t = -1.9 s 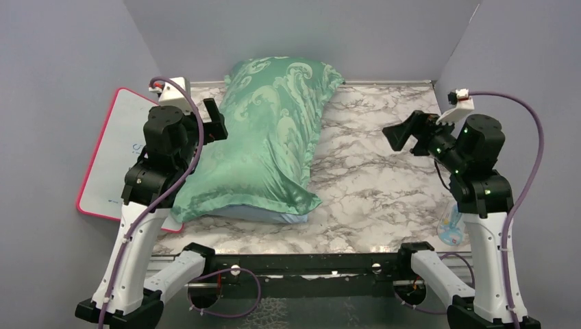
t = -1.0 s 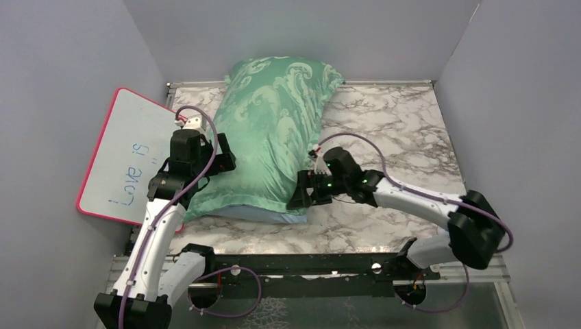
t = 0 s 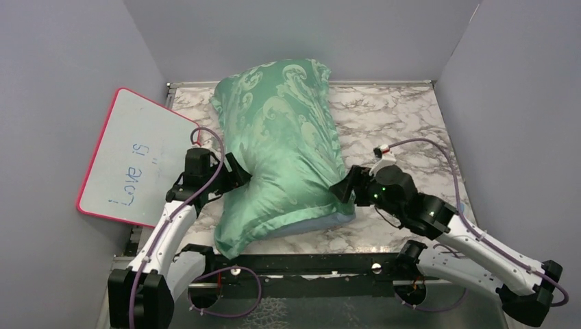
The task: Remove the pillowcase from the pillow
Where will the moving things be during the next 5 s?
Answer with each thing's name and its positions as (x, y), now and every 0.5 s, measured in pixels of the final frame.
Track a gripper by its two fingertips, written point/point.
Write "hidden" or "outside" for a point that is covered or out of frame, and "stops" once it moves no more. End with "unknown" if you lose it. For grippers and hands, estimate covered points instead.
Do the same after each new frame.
green and blue pillowcase: (281, 154) (283, 157) (288, 158) (291, 159) (293, 161) (319, 164) (334, 171) (332, 173) (330, 174) (330, 174) (324, 179)
robot's left gripper: (236, 182)/(251, 176) (259, 183)/(259, 183) (262, 191)/(270, 190) (226, 158)/(250, 151) (219, 143)/(238, 133) (269, 145)/(269, 145) (282, 178)/(287, 177) (234, 146)/(261, 143) (231, 187)/(253, 177) (243, 194)/(261, 183) (251, 185)/(264, 175)
robot's right gripper: (331, 187)/(348, 188) (298, 191)/(314, 179) (291, 205)/(304, 191) (304, 201)/(319, 195) (303, 204)/(319, 198) (309, 204)/(327, 190) (313, 194)/(336, 183) (316, 202)/(338, 196) (311, 208)/(327, 188) (313, 199)/(320, 188) (308, 187)/(308, 187)

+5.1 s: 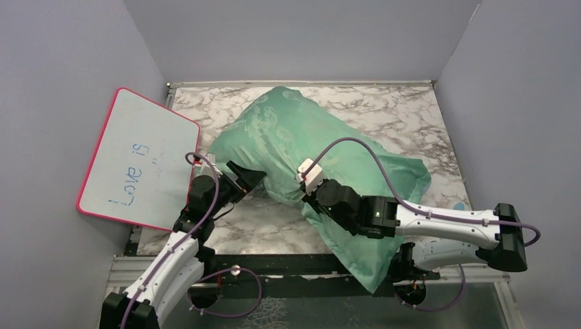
green and blue pillowcase: (322, 180) (310, 181) (301, 170) (300, 160) (303, 155) (313, 136) (310, 139) (314, 145) (310, 149) (316, 161) (347, 158)
robot's left gripper: (253, 182)/(264, 172) (264, 160)/(264, 160) (245, 125)/(245, 125) (248, 118)/(248, 118) (258, 110)/(258, 110) (247, 110)/(271, 109) (254, 191)/(272, 186) (261, 192)/(276, 186) (284, 197)/(295, 195) (280, 185)/(280, 185) (290, 130)/(309, 132)
robot's right gripper: (303, 187)/(304, 187) (296, 194)/(296, 193) (295, 152)/(296, 152) (305, 155)/(323, 133) (309, 161)/(323, 149) (340, 129)/(348, 127) (333, 144)/(351, 142) (356, 145)/(381, 144) (336, 179)/(344, 180) (338, 197)/(341, 196) (345, 207)/(354, 201)

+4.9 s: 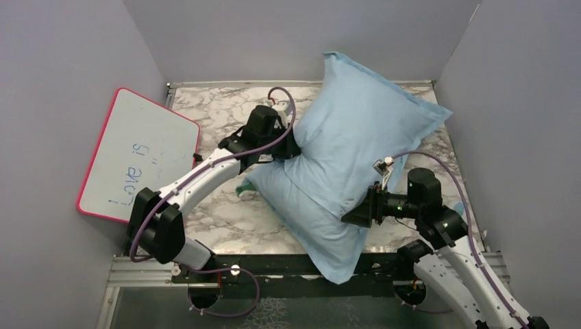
green and blue pillowcase: (345, 160) (352, 154) (355, 151) (354, 152) (357, 154) (353, 156) (351, 157) (350, 157) (352, 158) (351, 161) (344, 164)
robot's left gripper: (297, 150)/(300, 150) (251, 140)/(276, 138) (242, 175)/(264, 172) (248, 181)/(268, 180) (282, 184)/(293, 183) (279, 195)/(279, 195) (275, 197)/(275, 197) (269, 196)/(269, 196) (257, 191)/(272, 189) (272, 179)/(282, 179) (254, 183)/(254, 183)
robot's right gripper: (342, 218)/(347, 213) (343, 185)/(354, 179) (299, 173)/(317, 162) (316, 163)/(316, 163) (323, 172)/(323, 172) (298, 191)/(309, 183) (301, 188)/(302, 187) (339, 151)/(339, 151) (330, 171)/(330, 171) (323, 176)/(323, 176) (328, 175)/(328, 175)

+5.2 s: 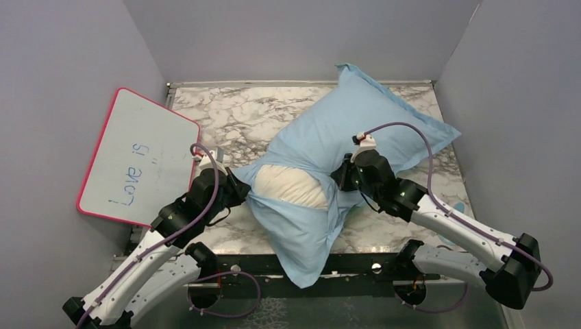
green and blue pillowcase: (342, 164) (341, 166) (342, 166) (354, 161) (362, 160) (363, 161) stops
cream pillow: (339, 162) (338, 162) (339, 162) (352, 157) (360, 156) (361, 157) stops
robot's left gripper: (248, 186)/(248, 186) (254, 197)/(254, 197) (256, 196)/(256, 196) (253, 193)/(253, 193) (251, 188)/(268, 184) (276, 182)/(278, 181) (240, 192)/(247, 189) (273, 179)/(292, 174) (281, 184)/(281, 184) (251, 190)/(252, 189) (279, 180)/(292, 176)
robot's right gripper: (334, 173)/(334, 173) (316, 172)/(323, 169) (269, 183)/(282, 172) (308, 162)/(308, 162) (312, 171)/(312, 171) (310, 173)/(310, 173) (323, 168)/(323, 168) (314, 173)/(314, 173) (314, 173)/(314, 173) (328, 167)/(328, 167) (319, 172)/(319, 172)

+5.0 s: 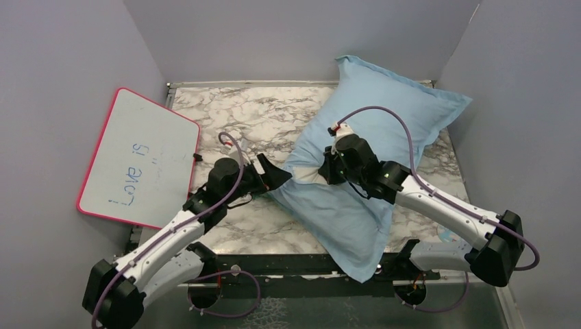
cream pillow: (365, 158) (365, 158) (363, 158) (362, 159) (359, 160) (358, 160) (358, 158) (360, 150) (354, 153) (355, 153) (359, 151)
robot's left gripper: (276, 179)/(291, 175) (267, 185)/(267, 185) (268, 194)/(268, 194) (270, 201)/(270, 201) (266, 201)/(266, 201) (266, 202)/(266, 202) (266, 201)/(266, 201) (268, 198)/(268, 198) (257, 208)/(272, 203) (256, 196)/(274, 192) (277, 186)/(286, 184)
robot's right gripper: (319, 172)/(319, 172) (330, 164)/(330, 164) (326, 167)/(326, 167) (328, 167)/(330, 167) (316, 162)/(328, 157) (272, 196)/(291, 180) (292, 182)/(306, 173) (308, 154)/(310, 154) (290, 174)/(297, 171) (314, 193)/(326, 187) (331, 214)/(339, 217)

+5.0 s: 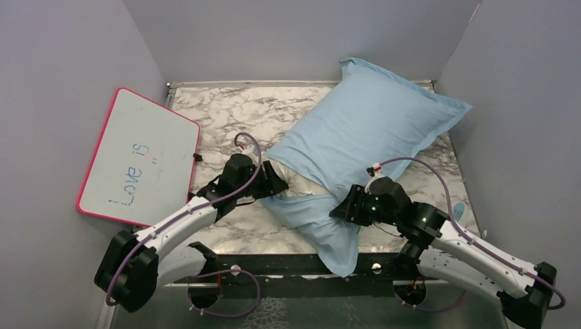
cream pillow: (359, 151) (358, 145) (356, 143) stops
robot's left gripper: (276, 187)/(287, 185) (272, 169)/(272, 169) (271, 159)/(272, 158) (248, 182)/(264, 176) (279, 204)/(291, 202) (296, 215)/(296, 215) (283, 221)/(283, 221) stops
robot's right gripper: (331, 214)/(340, 217) (329, 223)/(329, 223) (332, 244)/(333, 244) (322, 205)/(332, 199) (314, 192)/(318, 191) (329, 176)/(329, 176) (329, 185)/(330, 185) (311, 177)/(329, 173) (280, 178)/(307, 166) (276, 178)/(300, 169) (298, 165)/(301, 165)

